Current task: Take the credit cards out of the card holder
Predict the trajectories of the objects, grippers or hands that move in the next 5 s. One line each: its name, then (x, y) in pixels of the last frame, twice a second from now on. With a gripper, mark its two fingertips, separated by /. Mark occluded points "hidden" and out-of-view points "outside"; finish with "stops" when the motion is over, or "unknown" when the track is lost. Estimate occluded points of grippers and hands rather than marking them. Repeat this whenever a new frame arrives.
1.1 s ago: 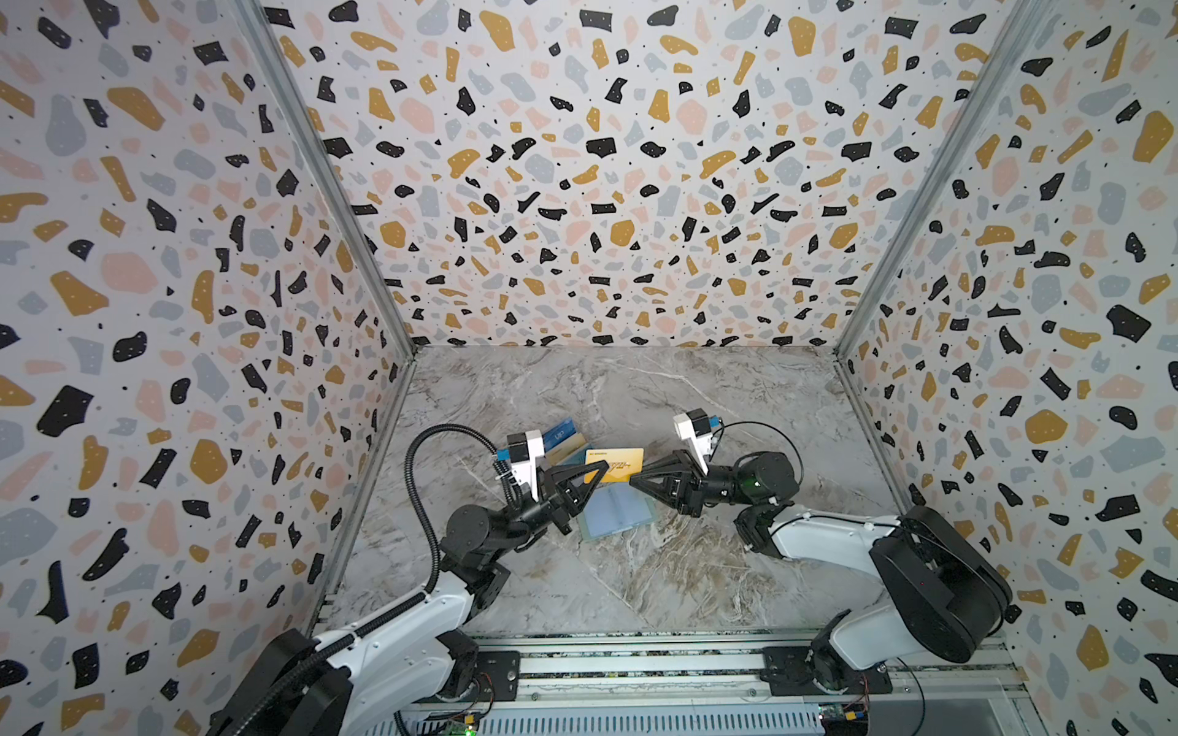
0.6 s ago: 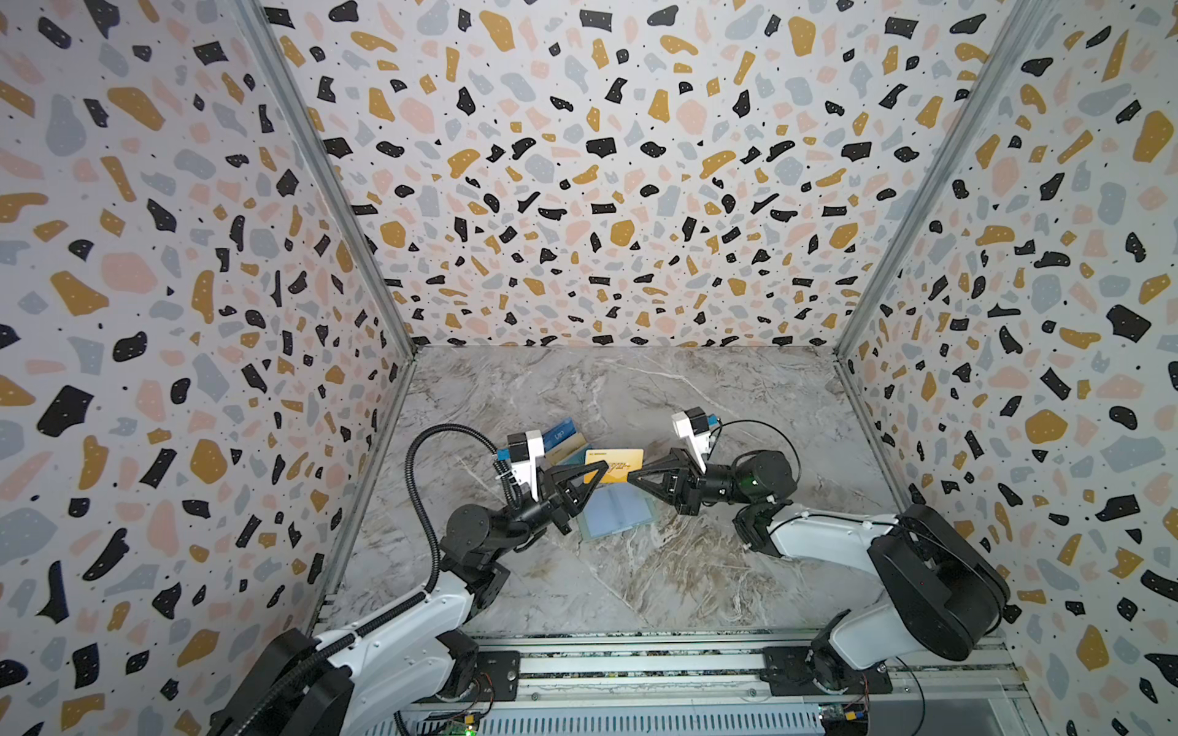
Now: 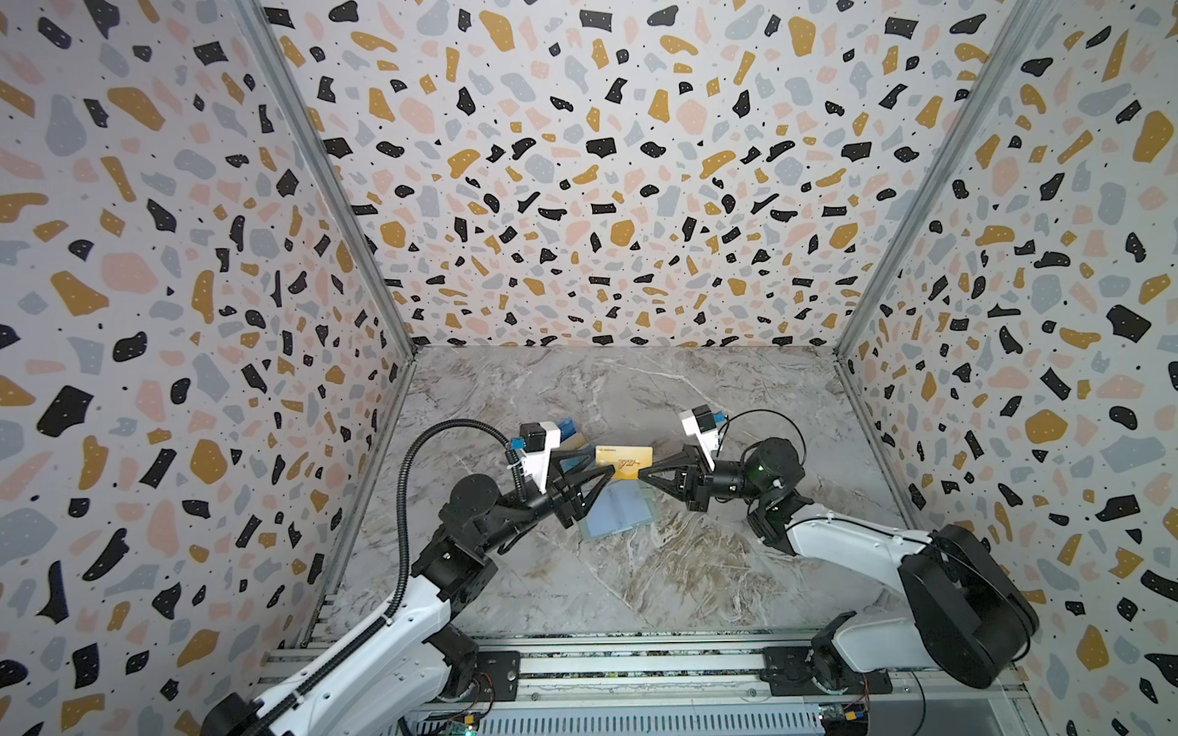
yellow credit card: (624, 462) (624, 492) (618, 514) (617, 521) (613, 524) (607, 508) (578, 460) (568, 446) stops
robot's left gripper: (595, 451)/(611, 467) (598, 461)/(613, 483) (610, 495)/(616, 512) (613, 512)/(616, 526) (616, 522)/(616, 523) (606, 504)/(606, 505) (571, 461)/(572, 462) (562, 443)/(562, 443) (565, 439)/(566, 439) stops
robot's right gripper: (638, 472)/(638, 472) (644, 497)/(644, 497) (636, 518)/(636, 518) (634, 523)/(634, 523) (633, 526)/(633, 526) (639, 515)/(644, 491) (675, 475)/(707, 451) (702, 465)/(744, 448) stops

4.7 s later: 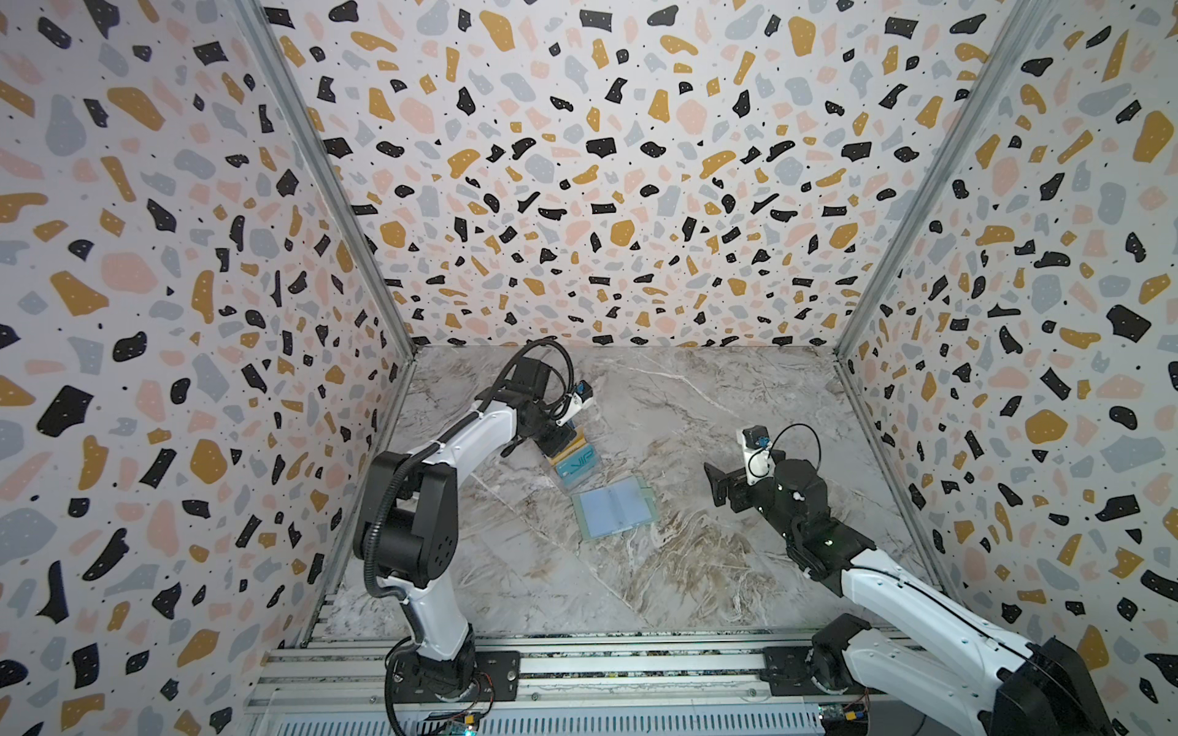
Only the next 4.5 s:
robot's left gripper: (569, 438)/(569, 438) (570, 449)/(571, 450) (567, 447)/(571, 452) (565, 444)/(572, 450) (551, 423)/(562, 431) (498, 432)/(525, 440) (451, 466)/(494, 464) stops
robot's right gripper: (708, 464)/(750, 450) (708, 463)/(751, 450) (709, 463)/(752, 449) (711, 462)/(755, 450) (721, 457)/(765, 446) (755, 437)/(802, 438) (772, 441)/(820, 445) (768, 449)/(815, 451) stops

